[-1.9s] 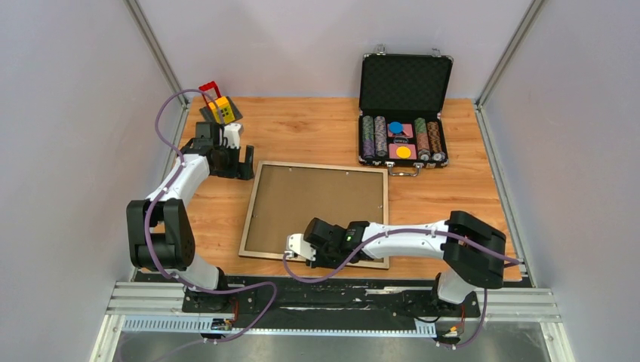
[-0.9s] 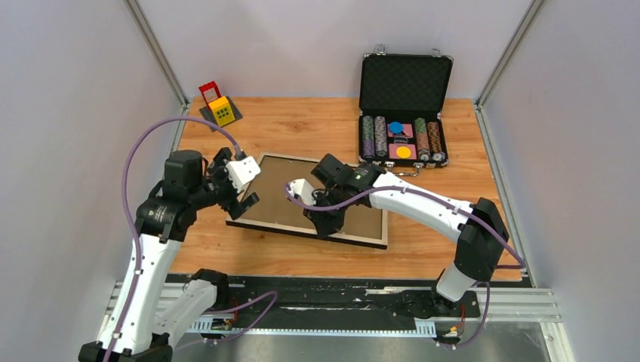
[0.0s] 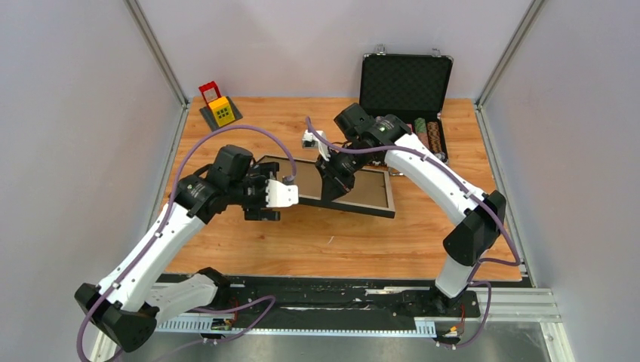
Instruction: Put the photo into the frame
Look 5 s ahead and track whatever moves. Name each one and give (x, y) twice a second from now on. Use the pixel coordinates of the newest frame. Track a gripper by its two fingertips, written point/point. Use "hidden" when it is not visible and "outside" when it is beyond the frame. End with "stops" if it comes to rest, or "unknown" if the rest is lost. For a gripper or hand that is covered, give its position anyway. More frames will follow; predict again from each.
picture frame with autumn photo: (320, 185) (322, 181) (324, 179) (319, 176) (308, 174) (301, 168) (302, 164) (303, 160) (302, 159) (290, 158) (277, 157)
robot's left gripper: (271, 177)/(272, 208) (277, 179)/(277, 192) (277, 180)/(277, 189) (274, 170)/(274, 179) (276, 166)/(276, 175) (270, 160)/(271, 169) (270, 155)/(271, 163) (269, 151)/(271, 159) (268, 150)/(270, 158) (259, 150)/(262, 158) (239, 153)/(243, 160)
robot's right gripper: (324, 200)/(324, 199) (326, 190)/(327, 190) (330, 183)/(337, 169) (347, 173)/(360, 145) (350, 165)/(367, 137) (359, 157)/(379, 131) (375, 147)/(398, 127) (383, 146)/(405, 129) (387, 145)/(408, 128) stops

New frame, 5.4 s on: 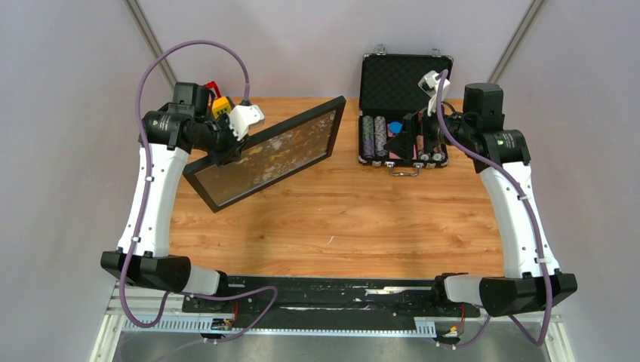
picture frame with autumn photo: (268, 156) (270, 154) (272, 152) (274, 151) (276, 154) (277, 157) (277, 157) (277, 156) (270, 149) (261, 139) (256, 136)
robot's left gripper: (237, 152)/(241, 159) (237, 153)/(241, 160) (241, 147)/(243, 154) (241, 145)/(244, 153) (242, 147)/(244, 155) (245, 147)/(247, 154) (249, 144)/(252, 150) (246, 147)/(250, 153) (239, 140)/(244, 145) (228, 127)/(235, 132) (218, 120)/(225, 125)
robot's right gripper: (385, 145)/(405, 130) (384, 148)/(403, 132) (385, 148)/(402, 129) (382, 149)/(399, 130) (375, 151)/(391, 130) (374, 150)/(390, 129) (373, 151)/(390, 132) (372, 150)/(389, 131) (371, 149)/(388, 132) (369, 149)/(387, 133) (368, 152)/(384, 138)

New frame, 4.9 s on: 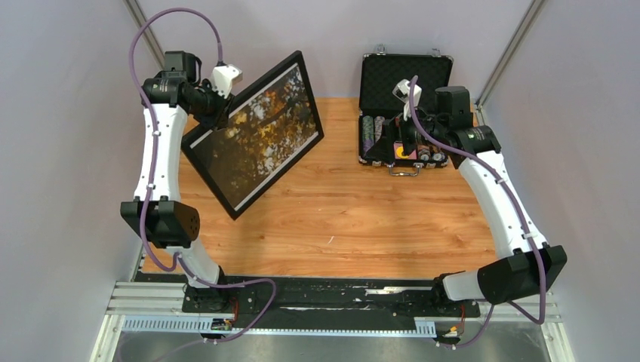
picture frame with autumn photo: (256, 136) (255, 135) (269, 148) (287, 169) (288, 177) (289, 180) (289, 183) (289, 184) (289, 185) (292, 184) (297, 183)
robot's left gripper: (221, 122)/(228, 127) (217, 118)/(224, 122) (230, 139)/(237, 139) (246, 178)/(252, 176) (245, 191)/(251, 188) (246, 198)/(251, 194) (245, 203)/(253, 196) (243, 203)/(254, 193) (237, 201)/(253, 189) (238, 201)/(254, 191) (245, 199)/(263, 193)
robot's right gripper: (368, 152)/(385, 137) (366, 153)/(383, 139) (365, 154)/(381, 141) (364, 160)/(380, 149) (362, 168)/(378, 158) (354, 184)/(369, 179) (340, 193)/(354, 190) (335, 190)/(349, 188) (335, 188)/(349, 186) (333, 183)/(347, 181) (333, 178)/(348, 176)

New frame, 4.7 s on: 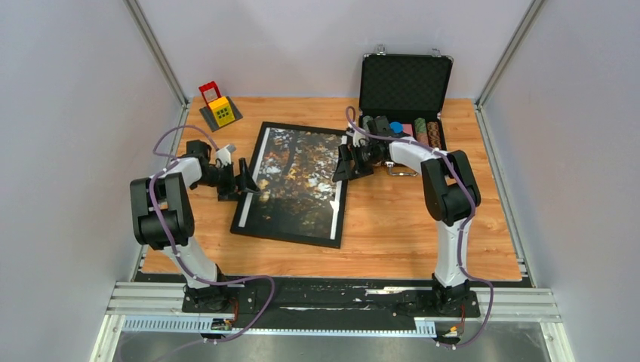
robot's left gripper: (244, 199)/(261, 192) (248, 199)/(266, 195) (253, 201)/(272, 199) (252, 198)/(271, 197) (237, 179)/(260, 181) (206, 157)/(235, 157) (190, 150)/(222, 151) (195, 164)/(227, 165) stops
robot's right gripper: (333, 181)/(348, 179) (334, 176)/(350, 174) (338, 175)/(354, 172) (339, 167)/(356, 162) (346, 159)/(367, 151) (371, 144)/(398, 136) (407, 156)/(436, 153) (409, 176)/(439, 171) stops

